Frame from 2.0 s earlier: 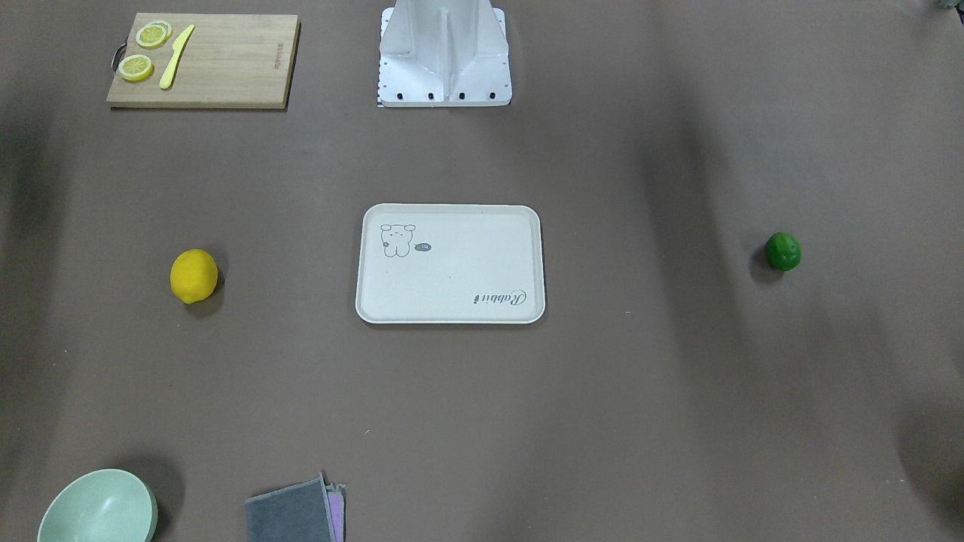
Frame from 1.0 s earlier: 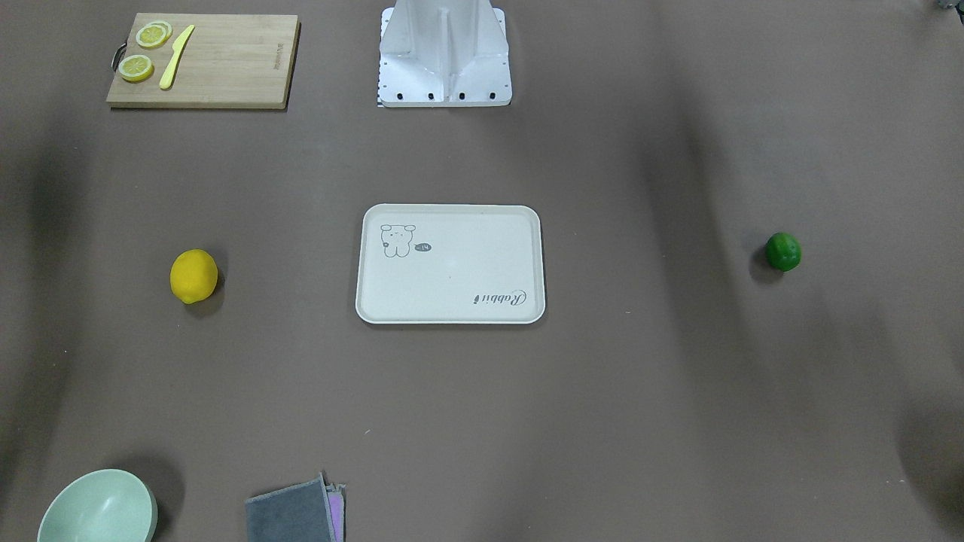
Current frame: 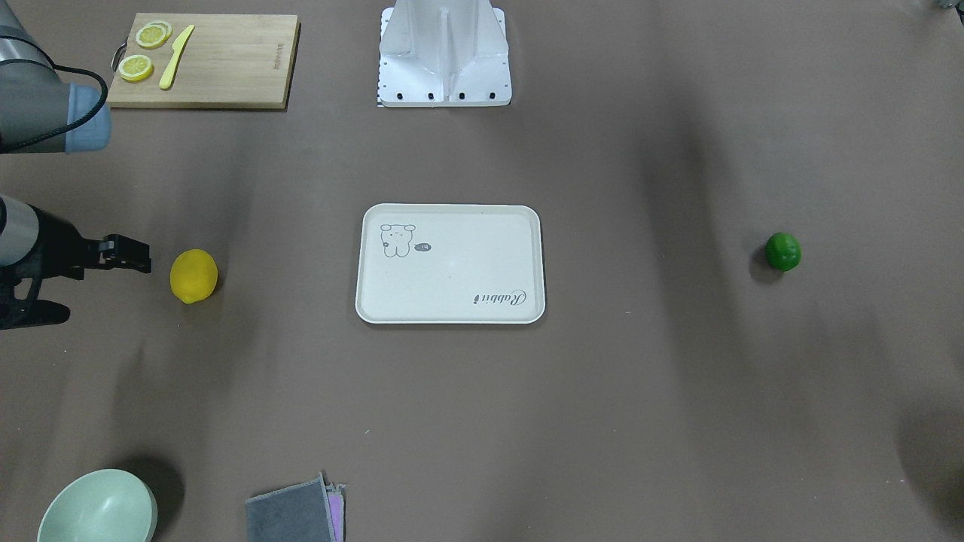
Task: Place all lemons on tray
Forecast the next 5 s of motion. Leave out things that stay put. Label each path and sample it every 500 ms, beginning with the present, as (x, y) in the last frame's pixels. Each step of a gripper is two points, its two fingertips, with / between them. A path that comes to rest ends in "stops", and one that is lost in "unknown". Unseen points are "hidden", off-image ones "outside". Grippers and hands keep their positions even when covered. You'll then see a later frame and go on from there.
yellow lemon: (194, 275) (194, 275) (194, 275) (194, 275) (194, 275) (251, 271) (313, 265) (367, 261) (381, 267) (384, 271) (386, 274)
green lime: (782, 251) (782, 251) (782, 251) (782, 251) (782, 251) (782, 251) (782, 251) (781, 251) (778, 249) (759, 240) (723, 238)
robot's left gripper: outside (958, 234)/(898, 232) (883, 271)/(828, 268) (843, 278)/(793, 275) (809, 269)/(762, 266) (804, 263)/(758, 259) (803, 256)/(757, 253) (794, 252)/(749, 249) (783, 242)/(756, 240) (778, 222)/(755, 221) (729, 233)/(704, 228)
robot's right gripper: (148, 269)/(86, 276) (197, 262)/(139, 272) (207, 267)/(152, 278) (214, 270)/(161, 282) (211, 274)/(174, 282) (246, 280)/(209, 289) (331, 263)/(294, 268) (386, 254)/(351, 263) (395, 260)/(361, 269) (399, 261)/(350, 274) (356, 288)/(304, 300)

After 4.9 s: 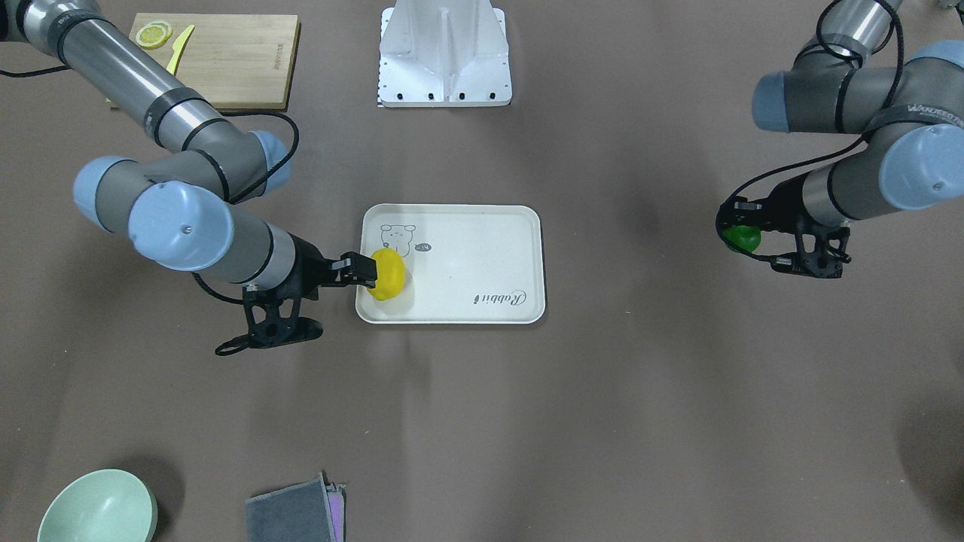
green lime: (743, 233) (636, 257) (556, 249) (500, 242) stops
robot's left gripper: (744, 228)/(718, 224) (641, 258)/(617, 248) (537, 242)/(513, 233) (506, 235)/(481, 226) (520, 243)/(482, 231) (582, 271)/(530, 262) (713, 249)/(647, 248) (939, 233)/(859, 238) outside outside outside
robot's right gripper: (371, 281)/(319, 293) (275, 286)/(225, 301) (171, 271)/(120, 284) (38, 279)/outside outside outside outside outside outside outside outside

